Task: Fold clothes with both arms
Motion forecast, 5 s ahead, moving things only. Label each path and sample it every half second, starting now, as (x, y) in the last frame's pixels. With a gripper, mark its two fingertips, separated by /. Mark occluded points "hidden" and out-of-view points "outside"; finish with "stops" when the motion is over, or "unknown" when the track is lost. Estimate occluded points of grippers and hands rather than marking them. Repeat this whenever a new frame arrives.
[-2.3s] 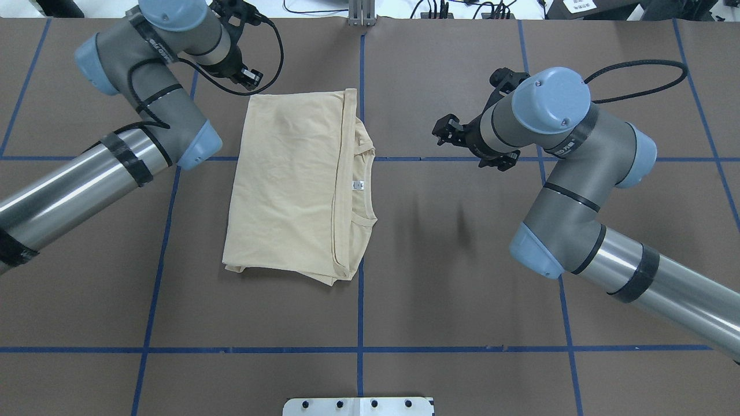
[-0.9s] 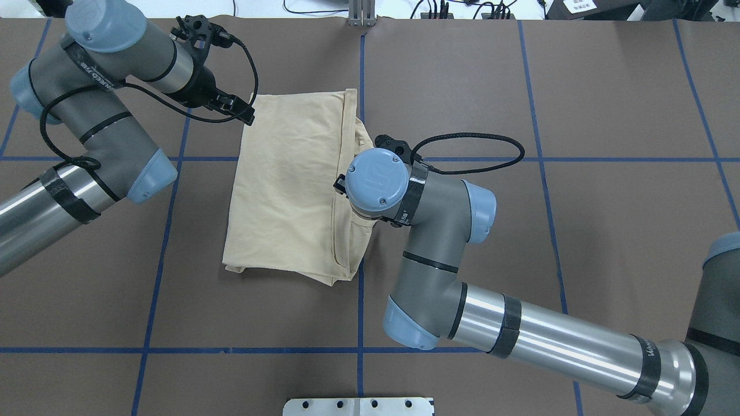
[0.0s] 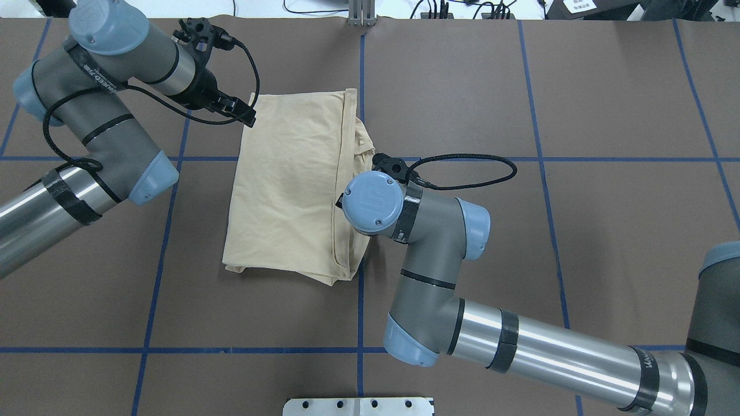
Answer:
cream t-shirt: (299, 186) (302, 187) (316, 194) (329, 200) (342, 207) stops
robot's right gripper: (363, 217)/(378, 226) (369, 221)/(370, 221) (398, 227)/(399, 227) (423, 234)/(425, 235) (405, 228)/(428, 240) (378, 222)/(419, 233) (380, 230)/(422, 231) (375, 230)/(416, 229) (384, 232)/(425, 228) (396, 230)/(438, 225) (460, 242)/(503, 233)

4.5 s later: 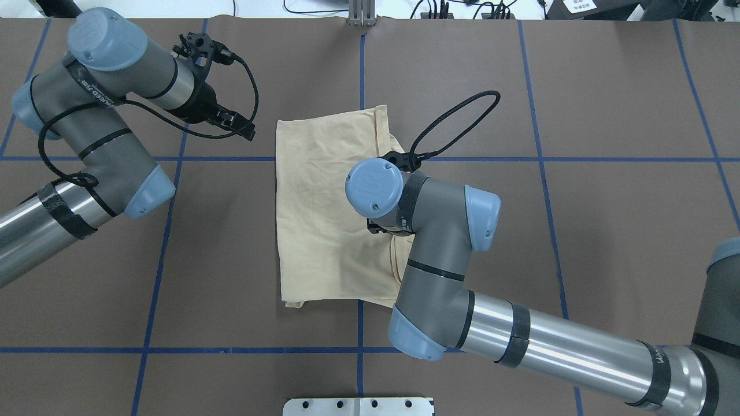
robot's left gripper: (218, 122)/(253, 136) (219, 121)/(253, 135) (219, 121)/(253, 135) (220, 122)/(254, 137) (220, 124)/(254, 139) (220, 125)/(253, 140) (220, 126)/(254, 140) (236, 159)/(273, 170) (265, 246)/(304, 252) (277, 276)/(314, 280) (278, 284)/(298, 286)
robot's right gripper: (395, 230)/(436, 225) (458, 242)/(501, 233) (453, 224)/(497, 216) (395, 204)/(437, 201) (390, 215)/(430, 206) (409, 210)/(449, 198) (460, 216)/(500, 203) (461, 214)/(507, 211) (454, 217)/(499, 225) (457, 226)/(500, 235) (452, 232)/(495, 240)

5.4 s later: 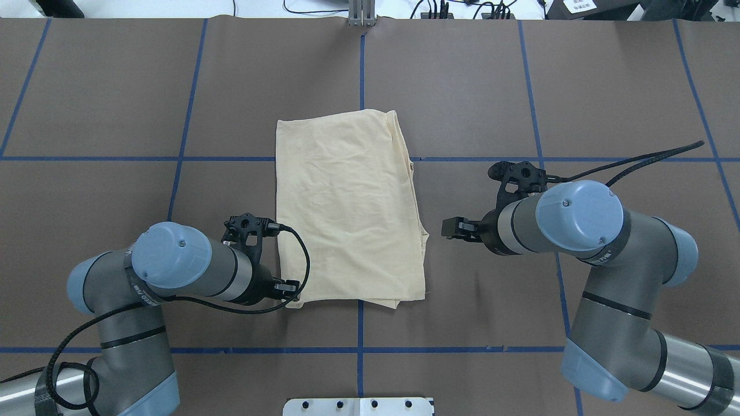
robot's left gripper: (278, 293)/(298, 295) (283, 297)/(300, 299) (286, 297)/(299, 299) (293, 298)/(294, 298) (293, 298)/(294, 298) (293, 299)/(295, 299) (294, 300)/(296, 300) stops
robot's right gripper: (450, 234)/(493, 242) (449, 236)/(492, 244) (448, 238)/(491, 246) (431, 240)/(472, 252) (404, 237)/(440, 252) (411, 239)/(438, 249) (412, 244)/(436, 252) (413, 247)/(433, 253) (415, 248)/(431, 253) (415, 249)/(422, 251) (415, 250)/(416, 250)

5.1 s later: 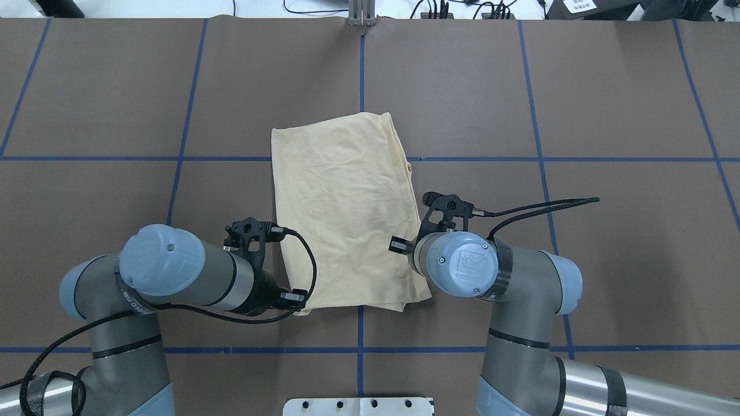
cream t-shirt: (348, 215) (353, 238) (363, 272) (365, 264) (362, 242) (364, 226) (359, 213) (354, 201) stops
robot's left gripper: (299, 305)/(301, 305) (298, 321)/(299, 321) (281, 349)/(282, 349) (299, 292)/(301, 293) (300, 226)/(302, 226) (296, 198)/(297, 198) (289, 175)/(290, 175) (264, 151)/(286, 156) (238, 142)/(275, 153) stops
robot's right gripper: (414, 250)/(415, 250) (424, 277)/(425, 277) (439, 305)/(440, 305) (427, 268)/(428, 269) (426, 229)/(427, 229) (416, 204)/(417, 204) (418, 187)/(419, 188) (396, 173)/(427, 183) (362, 193)/(405, 197) (360, 223)/(393, 209) (372, 215)/(376, 212)

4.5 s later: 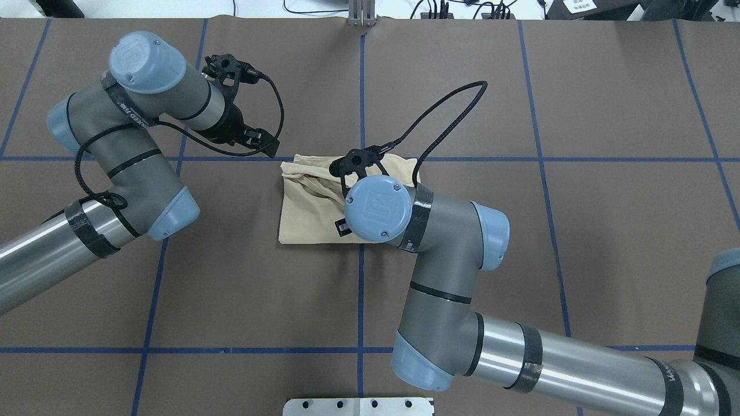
robot's left gripper: (238, 142)/(274, 154) (238, 142)/(274, 153) (238, 142)/(275, 153) (239, 141)/(276, 152) (239, 141)/(276, 152) (239, 142)/(276, 153) (217, 152)/(255, 165) (137, 140)/(176, 163) (2, 112)/(41, 146) outside outside
robot's right gripper: (359, 222)/(393, 208) (372, 215)/(377, 212) (373, 206)/(373, 205) (389, 169)/(389, 169) (396, 131)/(396, 131) (379, 124)/(409, 115) (436, 116)/(480, 113) (564, 133)/(610, 128) (738, 170)/outside outside outside

